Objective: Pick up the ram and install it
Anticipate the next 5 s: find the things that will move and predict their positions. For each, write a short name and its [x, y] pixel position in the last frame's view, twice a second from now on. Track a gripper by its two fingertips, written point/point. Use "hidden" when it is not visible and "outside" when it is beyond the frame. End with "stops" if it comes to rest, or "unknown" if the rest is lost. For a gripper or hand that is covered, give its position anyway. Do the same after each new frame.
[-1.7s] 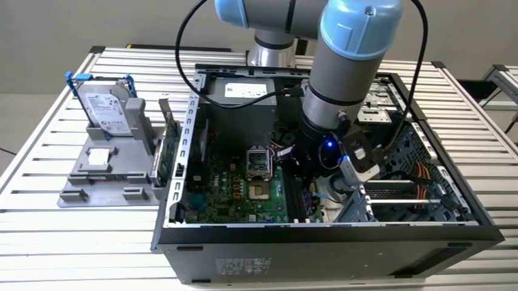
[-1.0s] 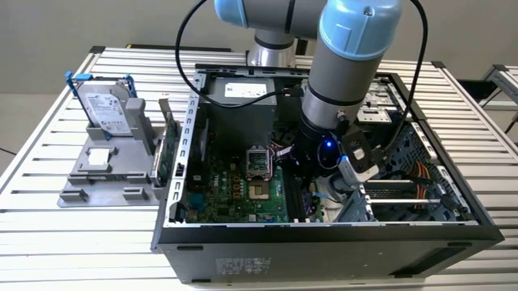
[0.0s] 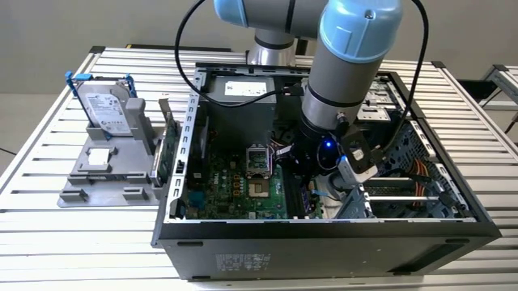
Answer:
gripper: [303, 183]/[303, 183] [303, 184]/[303, 184] [304, 185]/[304, 185] [304, 184]/[304, 184] [303, 183]/[303, 183] [303, 183]/[303, 183] [303, 183]/[303, 183] [303, 183]/[303, 183] [327, 180]/[282, 179] stops

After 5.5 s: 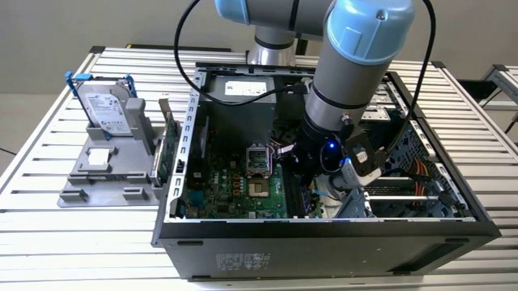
gripper: [328, 178]/[283, 178] [322, 179]/[288, 179] [304, 182]/[304, 182] [304, 182]/[304, 182] [304, 180]/[304, 180] stops

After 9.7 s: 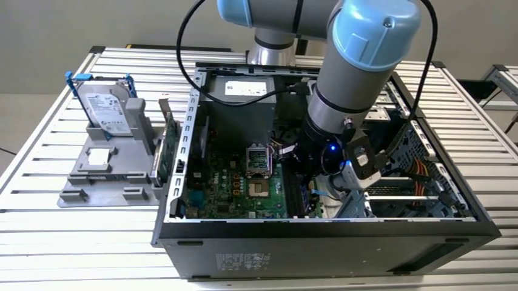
gripper: [304, 181]/[304, 181] [304, 181]/[304, 181] [327, 178]/[283, 177] [329, 175]/[284, 174] [330, 171]/[284, 169] [306, 174]/[306, 174] stops

